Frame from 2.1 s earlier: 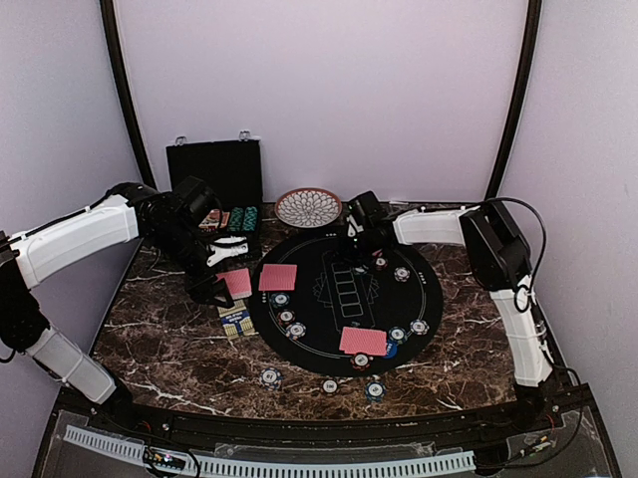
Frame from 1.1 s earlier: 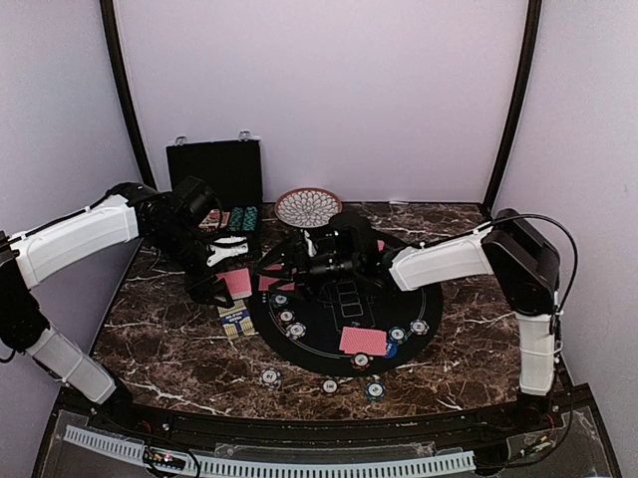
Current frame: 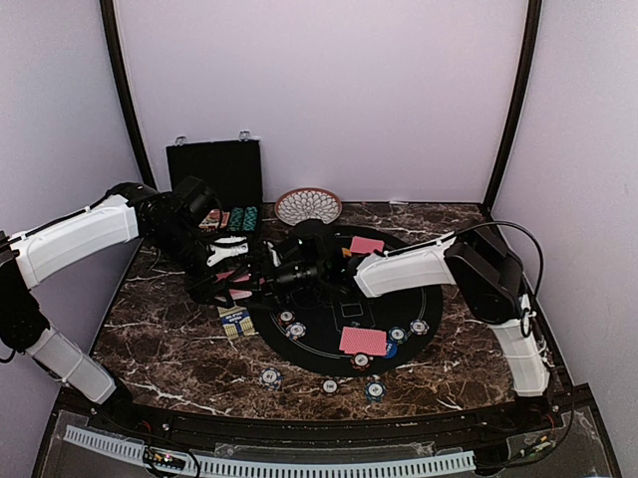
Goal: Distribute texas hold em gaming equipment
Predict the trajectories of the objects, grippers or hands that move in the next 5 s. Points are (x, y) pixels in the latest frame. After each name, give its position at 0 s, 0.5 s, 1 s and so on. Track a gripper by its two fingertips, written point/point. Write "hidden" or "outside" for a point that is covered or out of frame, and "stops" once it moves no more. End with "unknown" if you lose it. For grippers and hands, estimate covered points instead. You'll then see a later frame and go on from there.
red-backed playing card with black pips: (234, 282) (241, 282) (243, 281) (242, 281) (242, 281) (242, 280) (263, 272) (328, 238) (349, 251) (355, 267) (349, 273)
right gripper: (225, 281)/(242, 302) (240, 282)/(255, 297) (248, 277)/(256, 287) (253, 277)/(256, 282) (253, 278)/(255, 281) (254, 276)/(255, 279) (280, 266)/(281, 270) (337, 233)/(339, 236) (349, 248)/(348, 254) (348, 267)/(343, 274) (339, 273)/(327, 284)

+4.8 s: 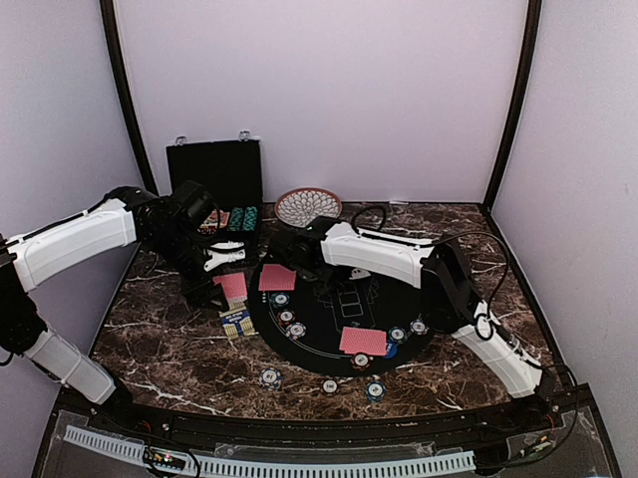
red-backed playing card with black pips: (353, 271) (344, 276) (342, 275) (340, 274) (337, 273) (334, 271) (331, 269) hidden hidden hidden hidden
right gripper: (342, 272)/(337, 280) (336, 275)/(314, 290) (345, 273)/(334, 288) (353, 272)/(355, 286) (348, 265)/(357, 278) (334, 254)/(345, 266) (313, 249)/(327, 260) (268, 271)/(280, 281) (248, 274)/(262, 288) (235, 282)/(253, 301) (232, 288)/(253, 311)

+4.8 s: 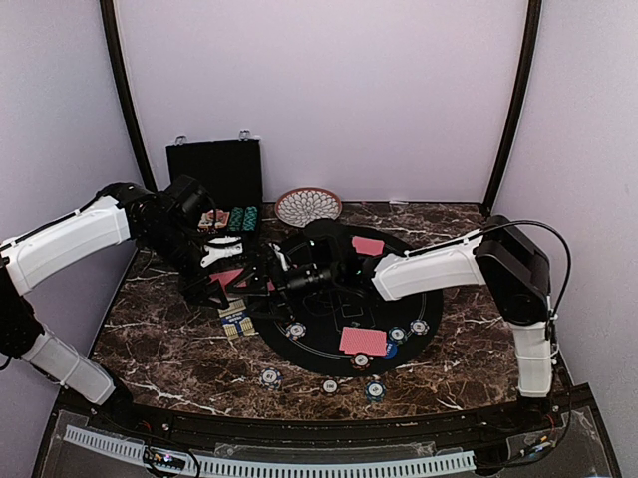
red-backed playing card with red pips: (228, 283) (228, 283) (228, 282) (229, 281) (230, 281) (234, 281) (242, 282) (242, 281) (247, 279) (286, 269) (354, 259)
right gripper: (226, 288)/(246, 311) (245, 290)/(266, 311) (248, 276)/(266, 297) (238, 279)/(257, 300) (229, 279)/(248, 301) (232, 281)/(250, 299) (245, 281)/(261, 293) (249, 280)/(257, 288) (257, 277)/(259, 281) (294, 263)/(297, 267) (350, 252)/(354, 255)

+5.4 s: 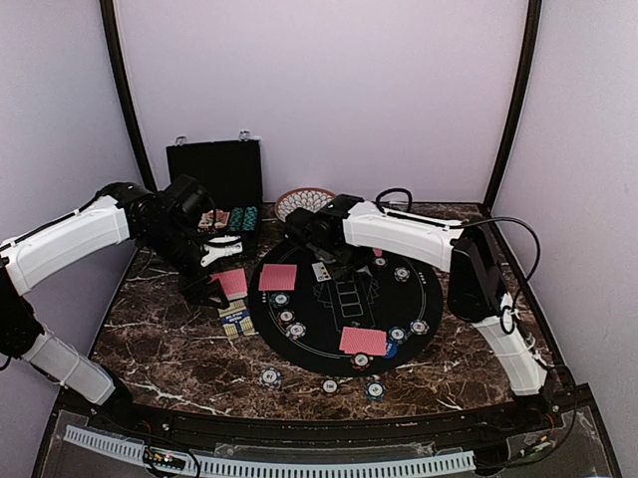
red-backed playing card with red pips: (359, 265) (355, 271) (347, 274) (342, 276) (341, 277) (339, 278) (335, 279) stops
right gripper: (354, 261)/(350, 268) (349, 267)/(339, 275) (342, 272)/(322, 281) (338, 274)/(316, 283) (341, 272)/(343, 279) (342, 272)/(360, 277) (334, 276)/(355, 279) (332, 275)/(353, 280) (336, 255)/(358, 272) (292, 281)/(319, 300) (271, 281)/(296, 302)

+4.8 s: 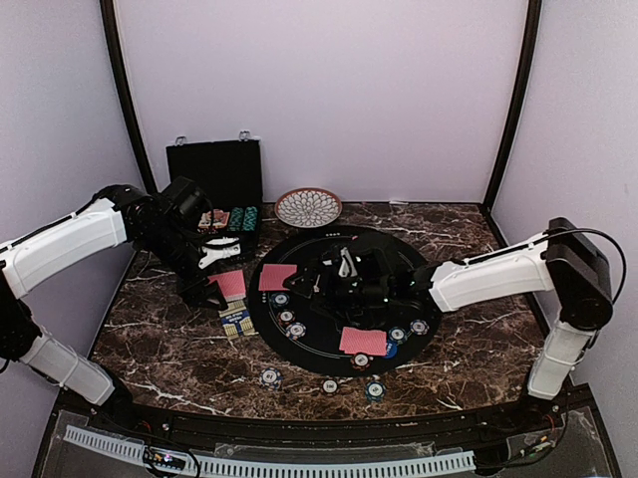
red-backed eight of spades: (227, 284) (227, 284) (228, 285) (232, 285) (235, 285) (238, 286) (238, 285) (246, 281) (302, 269) (363, 268) (359, 285)
right gripper: (284, 284)/(312, 304) (255, 278)/(277, 300) (235, 276)/(255, 298) (239, 278)/(258, 297) (244, 280)/(262, 297) (249, 282)/(265, 297) (252, 281)/(260, 290) (263, 277)/(265, 281) (315, 263)/(317, 267) (366, 258)/(369, 261) (355, 278)/(350, 283)

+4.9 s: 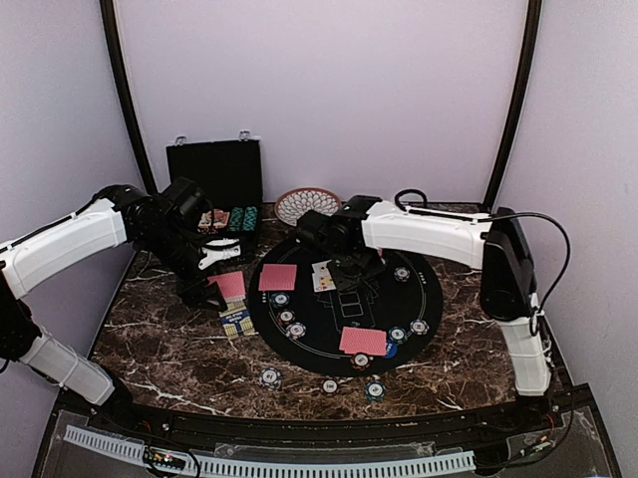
red-backed eight of spades: (361, 283) (349, 298) (343, 301) (341, 302) (341, 302) (340, 302) (336, 303) stops
right gripper: (357, 276)/(352, 281) (345, 292)/(339, 298) (334, 296)/(310, 306) (339, 263)/(346, 278) (347, 276)/(367, 288) (345, 289)/(368, 299) (341, 297)/(365, 306) (307, 275)/(331, 290) (270, 268)/(293, 288) (239, 275)/(261, 297) (225, 283)/(246, 305)

